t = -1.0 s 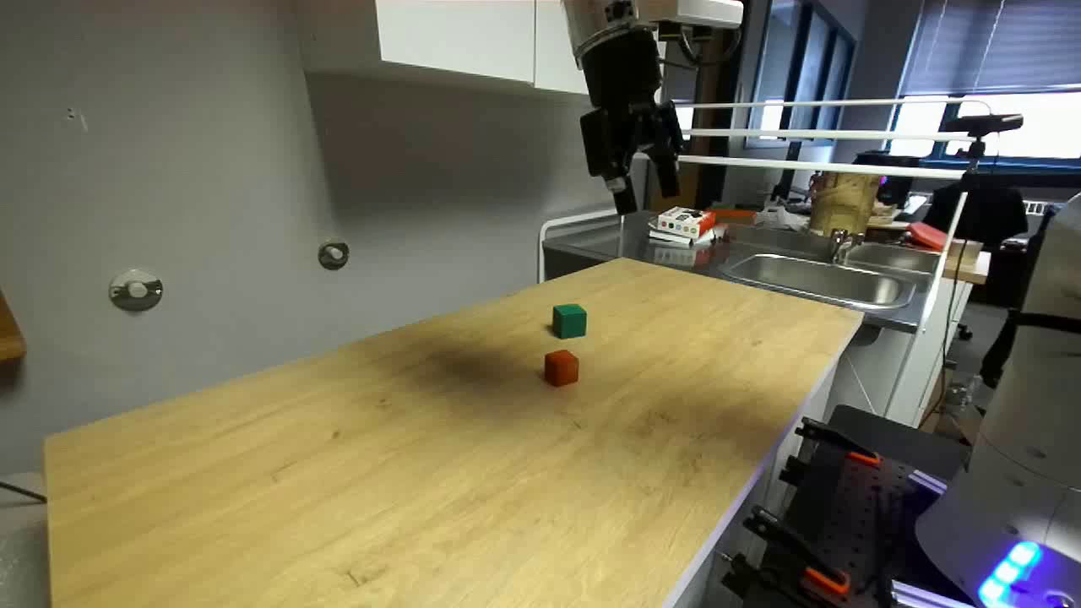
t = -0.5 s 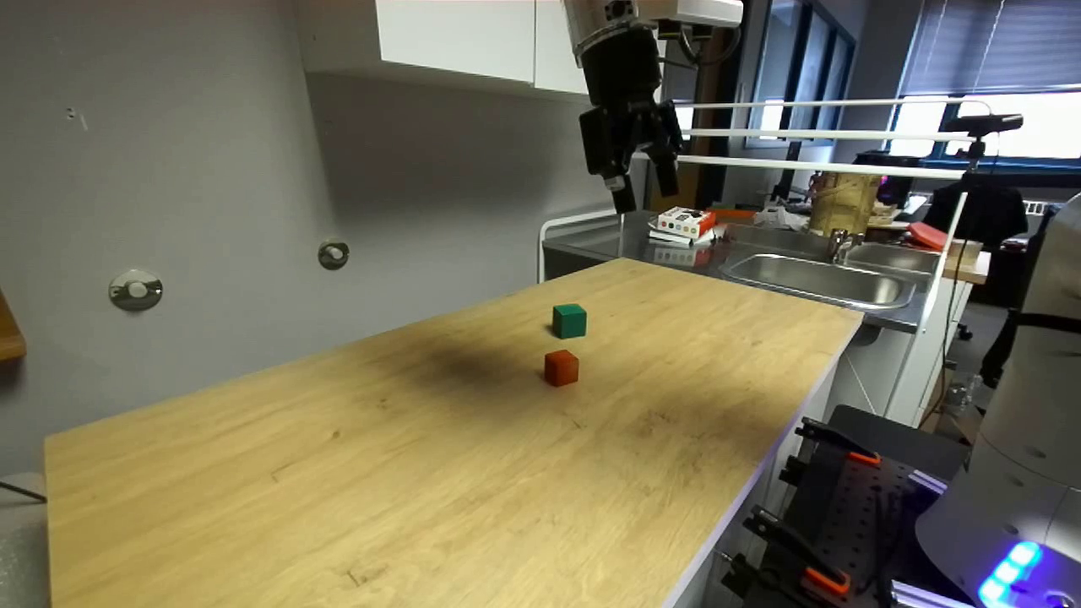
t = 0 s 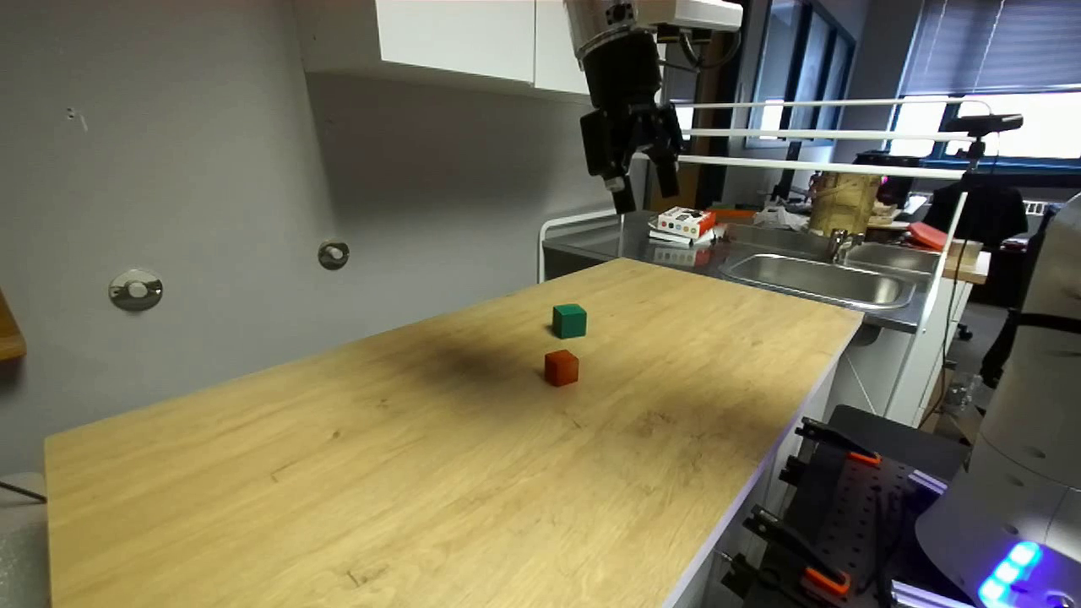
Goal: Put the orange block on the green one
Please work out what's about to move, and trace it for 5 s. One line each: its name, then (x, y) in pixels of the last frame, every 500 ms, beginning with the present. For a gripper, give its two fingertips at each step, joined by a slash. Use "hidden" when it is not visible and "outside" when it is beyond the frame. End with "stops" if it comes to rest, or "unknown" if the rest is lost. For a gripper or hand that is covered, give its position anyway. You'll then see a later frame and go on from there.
orange block: (561, 368) (561, 368) (561, 368) (561, 368) (561, 368) (559, 351) (555, 323) (551, 294) (563, 280) (570, 288) (571, 297)
gripper: (669, 195)/(628, 210) (634, 223)/(585, 224) (612, 271)/(561, 270) (604, 316)/(553, 320) (586, 350)/(536, 358) (570, 363)/(536, 369) (558, 346)/(535, 350) (562, 292)/(540, 292) (576, 276)/(555, 275) (582, 284)/(562, 283) (582, 294)/(562, 294)

